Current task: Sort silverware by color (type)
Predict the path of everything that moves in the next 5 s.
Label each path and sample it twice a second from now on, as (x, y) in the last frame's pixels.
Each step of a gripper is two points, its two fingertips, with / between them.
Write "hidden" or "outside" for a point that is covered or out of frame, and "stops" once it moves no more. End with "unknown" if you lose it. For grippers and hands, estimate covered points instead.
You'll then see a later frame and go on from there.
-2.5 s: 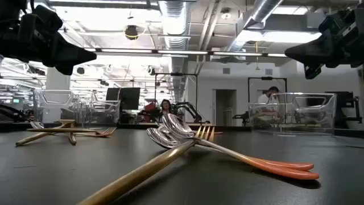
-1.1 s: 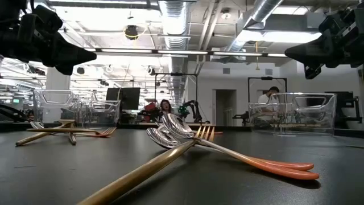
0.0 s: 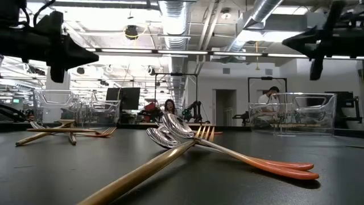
gold fork: (205, 134) (205, 134) (205, 134) (205, 134) (205, 134) (205, 134) (205, 134) (209, 135) (228, 133) (241, 119) (261, 109)
robot's left gripper: (99, 59)/(99, 59) (116, 42)/(116, 42) (147, 28)/(149, 25) (140, 38)/(144, 31) (124, 55)/(126, 50) (117, 72)/(119, 68) (116, 72)/(120, 69) (116, 72)/(119, 69) (117, 72)/(120, 69) (117, 71)/(121, 68) (120, 70)/(125, 65)
robot's right gripper: (281, 42)/(281, 46) (282, 35)/(281, 38) (269, 18)/(269, 22) (227, 35)/(228, 37) (205, 51)/(209, 55) (196, 86)/(204, 89) (200, 119)/(210, 121) (204, 137)/(215, 137) (226, 138)/(227, 138) (231, 111)/(232, 111) (252, 76)/(253, 76)

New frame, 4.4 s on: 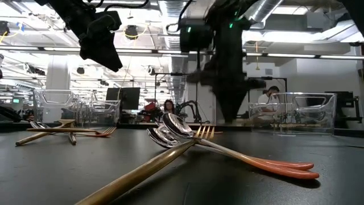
gold fork: (237, 121) (257, 111) (278, 101) (286, 102) (293, 122) (296, 130) stops
robot's left gripper: (117, 71)/(121, 68) (120, 69)/(125, 65) (119, 70)/(126, 65) (118, 70)/(126, 64) (118, 69)/(126, 64) (119, 69)/(127, 63) (135, 55)/(141, 47) (135, 55)/(141, 48) (133, 58)/(138, 51) (125, 65)/(130, 59) (118, 70)/(123, 65)
robot's right gripper: (232, 122)/(233, 122) (245, 79)/(245, 79) (279, 89)/(279, 89) (279, 102)/(280, 102) (278, 103)/(282, 101) (272, 91)/(279, 90) (237, 59)/(244, 62) (211, 19)/(216, 24) (191, 55)/(197, 59) (177, 108)/(184, 110) (179, 122)/(185, 123)

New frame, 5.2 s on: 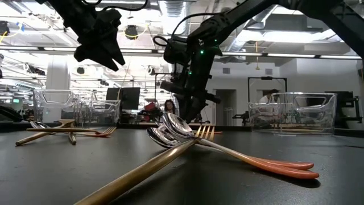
gold spoon: hidden hidden hidden (193, 110) (241, 104) (272, 106) (275, 119) (273, 130) stops
robot's left gripper: (118, 70)/(124, 65) (118, 70)/(124, 65) (118, 70)/(124, 66) (118, 72)/(124, 68) (119, 75)/(127, 70) (142, 82)/(150, 75) (141, 87)/(150, 80) (140, 81)/(147, 75) (127, 61)/(133, 54) (109, 71)/(114, 66) (107, 72)/(112, 68)
robot's right gripper: (180, 123)/(187, 124) (178, 129)/(185, 130) (184, 137)/(188, 137) (207, 98)/(209, 98) (262, 89)/(263, 89) (285, 110)/(287, 109) (279, 109)/(289, 106) (224, 79)/(232, 81) (167, 97)/(174, 98) (133, 122)/(141, 124) (142, 130)/(150, 131)

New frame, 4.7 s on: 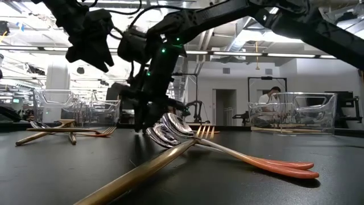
robot's left gripper: (107, 72)/(112, 67) (108, 72)/(114, 67) (108, 72)/(114, 67) (109, 71)/(114, 68) (109, 71)/(114, 68) (108, 60)/(114, 55) (109, 61)/(116, 56) (110, 63)/(116, 58) (113, 61)/(120, 56) (123, 51)/(129, 45) (128, 45)/(135, 37)
robot's right gripper: (137, 132)/(146, 133) (144, 125)/(153, 125) (151, 126)/(160, 127) (149, 134)/(158, 135) (153, 137)/(157, 137) (170, 92)/(170, 92) (159, 116)/(163, 116) (165, 139)/(169, 138) (171, 132)/(172, 132) (184, 67)/(184, 67) (237, 63)/(237, 63)

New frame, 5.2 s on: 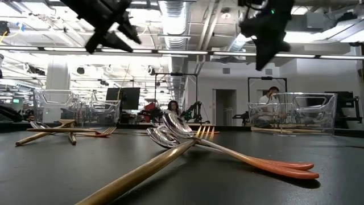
robot's left gripper: (136, 51)/(142, 44) (149, 34)/(155, 25) (140, 39)/(146, 32) (126, 31)/(129, 25) (126, 36)/(127, 29) (117, 33)/(117, 23) (115, 40)/(116, 32) (112, 48)/(114, 41) (111, 50)/(114, 43) stops
robot's right gripper: (257, 70)/(258, 71) (219, 54)/(223, 58) (175, 71)/(180, 76) (138, 98)/(145, 102) (136, 107)/(144, 111) (133, 103)/(139, 106) (139, 114)/(143, 115) (139, 137)/(144, 137) (144, 127)/(149, 128) (142, 133)/(146, 134) (155, 147)/(157, 147)

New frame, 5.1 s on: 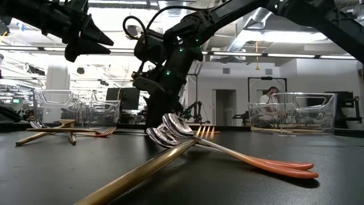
gold knife: (156, 133) (161, 133) (167, 134) (172, 134) (171, 134) (171, 134) (172, 134) (173, 134) (181, 133) (188, 134) (185, 134)
robot's left gripper: (111, 52)/(113, 45) (110, 52)/(113, 45) (110, 53)/(113, 46) (108, 58)/(111, 51) (107, 59)/(110, 52) (107, 59)/(110, 52) (107, 59)/(110, 52) (107, 59)/(110, 52) (107, 59)/(110, 53) stops
robot's right gripper: (158, 148)/(158, 147) (173, 109)/(173, 109) (192, 87)/(193, 87) (178, 130)/(182, 130) (179, 130)/(182, 129) (175, 124)/(177, 124) (173, 123)/(174, 123) (185, 138)/(185, 138) (186, 139)/(186, 139) (188, 120)/(188, 120) (182, 130)/(184, 131)

